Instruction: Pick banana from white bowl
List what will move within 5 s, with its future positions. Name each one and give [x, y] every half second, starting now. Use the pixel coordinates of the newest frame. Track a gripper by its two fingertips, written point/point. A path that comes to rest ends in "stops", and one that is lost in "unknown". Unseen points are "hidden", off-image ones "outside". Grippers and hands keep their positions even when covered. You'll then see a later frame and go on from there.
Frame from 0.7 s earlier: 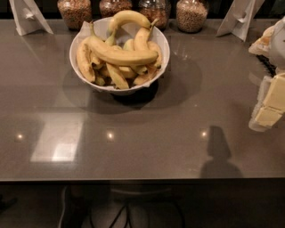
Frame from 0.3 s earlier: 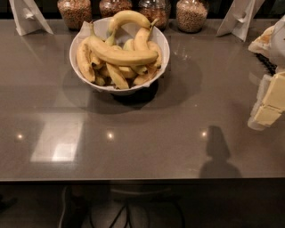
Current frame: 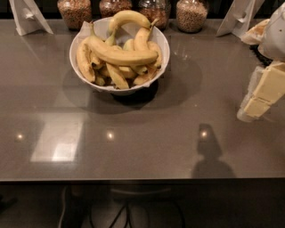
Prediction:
robot gripper: [244, 118]/[242, 40] [217, 96]/[222, 15] [184, 78]/[195, 4] [161, 67]/[174, 0] [151, 69]/[157, 4] [139, 72]/[138, 10] [132, 72]/[130, 18] [125, 73]/[122, 25] [123, 74]/[120, 33] [123, 73]/[120, 39] [123, 69]/[122, 46]

